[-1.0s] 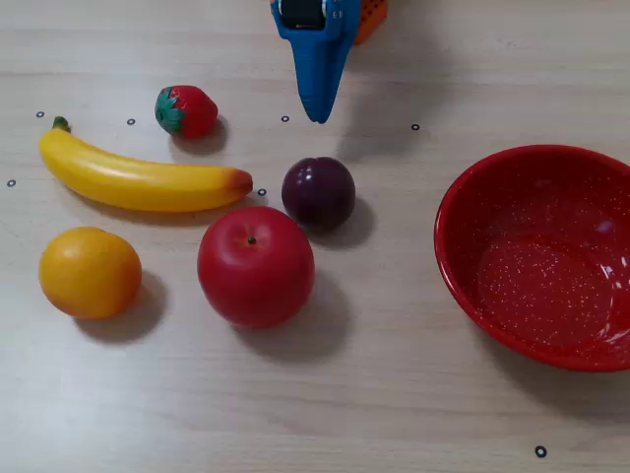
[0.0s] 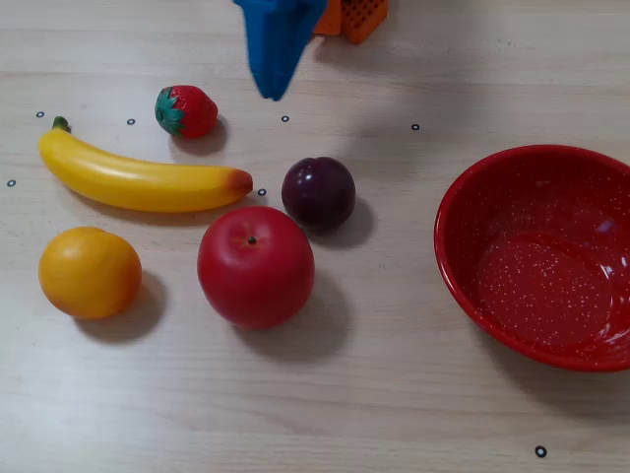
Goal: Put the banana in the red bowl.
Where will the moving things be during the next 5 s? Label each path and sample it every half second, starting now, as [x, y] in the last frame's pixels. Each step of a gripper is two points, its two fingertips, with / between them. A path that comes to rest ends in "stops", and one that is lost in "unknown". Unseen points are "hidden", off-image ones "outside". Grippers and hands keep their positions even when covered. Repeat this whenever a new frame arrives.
yellow banana: [138, 179] [138, 179] [138, 179] [138, 179] [138, 182] [138, 184] [136, 159] [160, 111] [352, 65] [565, 71] [549, 189]
blue gripper: [267, 97]/[277, 99] [177, 104]/[194, 106] [130, 132]/[148, 122] [114, 184]/[146, 145] [114, 222]/[149, 168] [123, 231]/[151, 179] [123, 204]/[148, 153] [142, 161]/[170, 110] [356, 114]/[358, 65] [609, 107]/[573, 61] [593, 232]/[561, 179]

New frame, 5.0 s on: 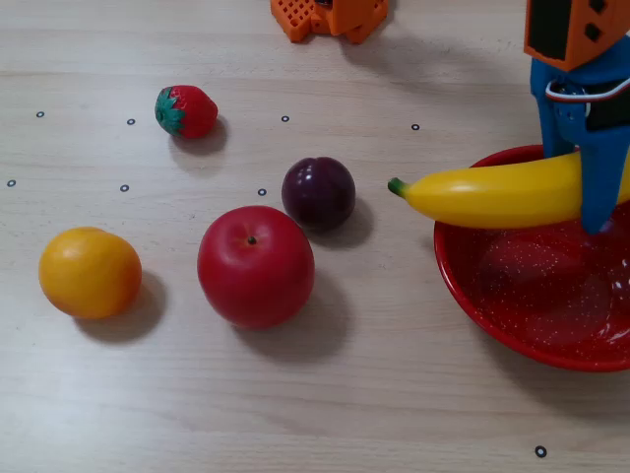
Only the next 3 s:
yellow banana: [549, 189] [546, 199] [539, 244] [530, 276] [502, 231] [525, 265] [532, 271]
blue gripper: [593, 232]/[561, 179] [585, 244]/[554, 192] [582, 164]/[572, 155] [422, 25]/[420, 21] [322, 75]/[329, 76] [308, 110]/[317, 111] [309, 114]/[319, 116]

